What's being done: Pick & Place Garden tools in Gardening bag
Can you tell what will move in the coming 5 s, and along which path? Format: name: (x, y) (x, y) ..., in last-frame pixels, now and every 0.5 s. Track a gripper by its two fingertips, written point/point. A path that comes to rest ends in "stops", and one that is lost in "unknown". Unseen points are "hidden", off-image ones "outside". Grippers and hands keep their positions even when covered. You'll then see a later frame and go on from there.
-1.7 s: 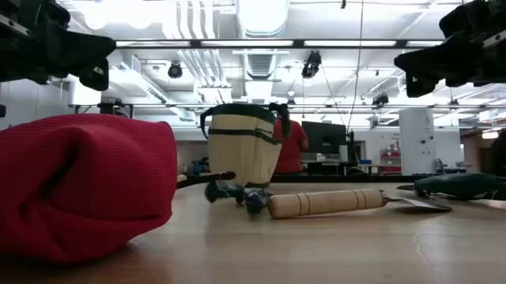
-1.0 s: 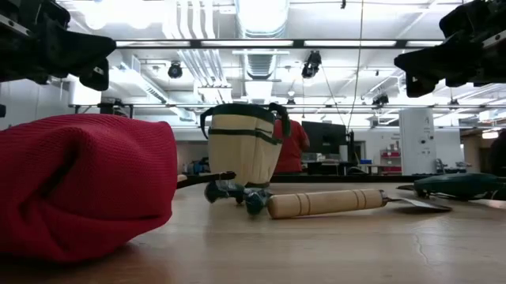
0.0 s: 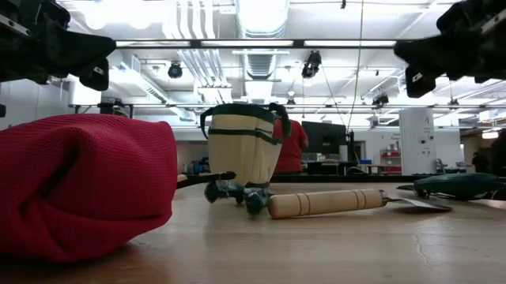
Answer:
red and black rolled gloves: (67, 188) (67, 188) (67, 188) (67, 188) (67, 188) (67, 188) (67, 188) (69, 187) (72, 186) (74, 184) (87, 120)
robot's right gripper: (399, 48)/(397, 50) (401, 23)/(399, 25) outside outside outside/(243, 7) outside/(160, 26) (87, 90)/(114, 128) (114, 140)/(130, 158) (124, 151)/(128, 155) (126, 147)/(127, 148) (147, 74)/(147, 75)

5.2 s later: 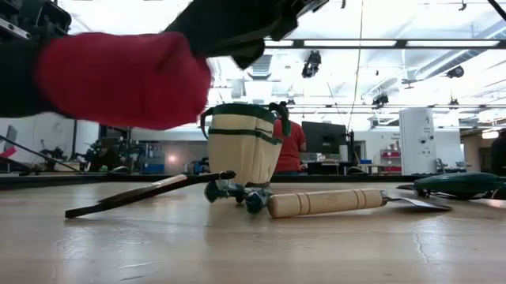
red and black rolled gloves: (95, 80) (149, 25) (181, 33) (208, 50) (236, 67) (241, 71) (251, 82) (255, 100) (257, 109) (257, 112) hidden
robot's right gripper: (167, 46)/(167, 46) outside (222, 2)/(222, 2) (243, 20)/(244, 21) (252, 57)/(253, 57) (251, 58)/(251, 58) (257, 69)/(257, 69) (266, 89)/(266, 89) (263, 97)/(264, 97) (260, 98)/(262, 99) (252, 90)/(263, 96)

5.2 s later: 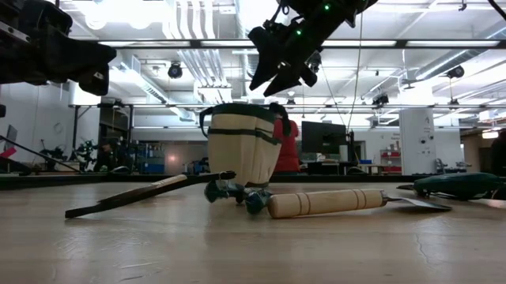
green pruning shears with strap: (234, 194) (234, 194) (234, 194) (234, 194) (234, 194) (234, 194) (234, 194) (234, 194) (235, 195) (227, 149) (220, 92)
robot's right gripper: (251, 89)/(263, 95) (243, 75)/(251, 83) (232, 23)/(230, 42) (202, 94)/(201, 105) (161, 154)/(168, 153) (149, 191)/(156, 182) (155, 191)/(157, 187) (163, 202)/(165, 199) (166, 203)/(166, 203) (141, 94)/(141, 94) (179, 13)/(179, 13)

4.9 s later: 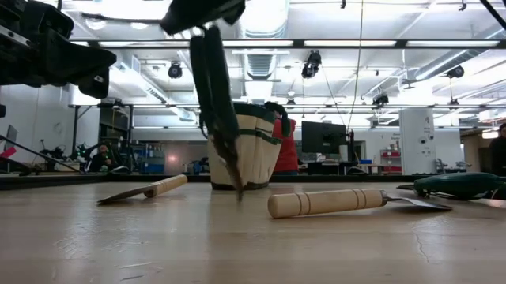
green pruning shears with strap: (218, 108) (227, 46) (229, 57) (230, 65) (232, 79) (234, 100) (237, 117) (239, 122) stops
robot's right gripper: (170, 22)/(170, 22) outside (213, 5)/(213, 5) (213, 17)/(213, 17) (218, 30)/(218, 30) (218, 52)/(218, 52) (222, 75)/(222, 75) (232, 84)/(232, 84) (232, 89)/(232, 89) (233, 78)/(238, 78) (273, 85)/(267, 80)

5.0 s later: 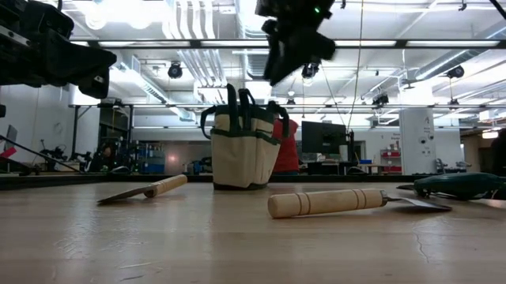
green pruning shears with strap: (240, 121) (240, 121) (240, 121) (240, 121) (236, 124) (224, 126) (212, 128) (207, 129) stops
beige gardening bag with green trim: (245, 147) (245, 147) (245, 147) (246, 147) (251, 147) (254, 146) (258, 145) stops
robot's right gripper: (273, 85)/(267, 80) (282, 111)/(274, 105) (278, 122)/(271, 118) (277, 127)/(274, 125) (272, 122)/(272, 122) (270, 118)/(270, 118) (251, 97)/(251, 97) (247, 90)/(247, 90) (254, 95)/(254, 95) (259, 102)/(258, 101) (253, 107)/(253, 107)

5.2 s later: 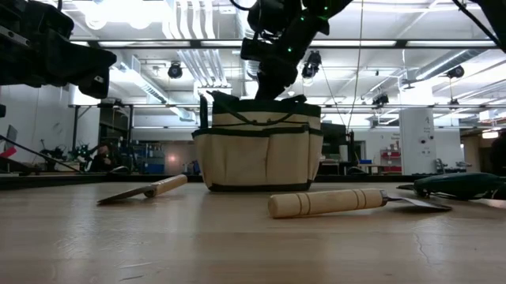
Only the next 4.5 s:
green pruning shears with strap: (207, 129) (213, 130) (219, 131) (226, 134) (230, 135) stops
beige gardening bag with green trim: (259, 145) (263, 146) (267, 147) (271, 147) stops
robot's right gripper: (251, 113)/(251, 113) (253, 127)/(254, 127) (259, 130)/(259, 130) (265, 133)/(265, 133) (267, 122)/(268, 122) (288, 103)/(288, 106) (312, 91)/(307, 95) (321, 112)/(316, 113) (319, 115)/(315, 115) (319, 116)/(315, 116)

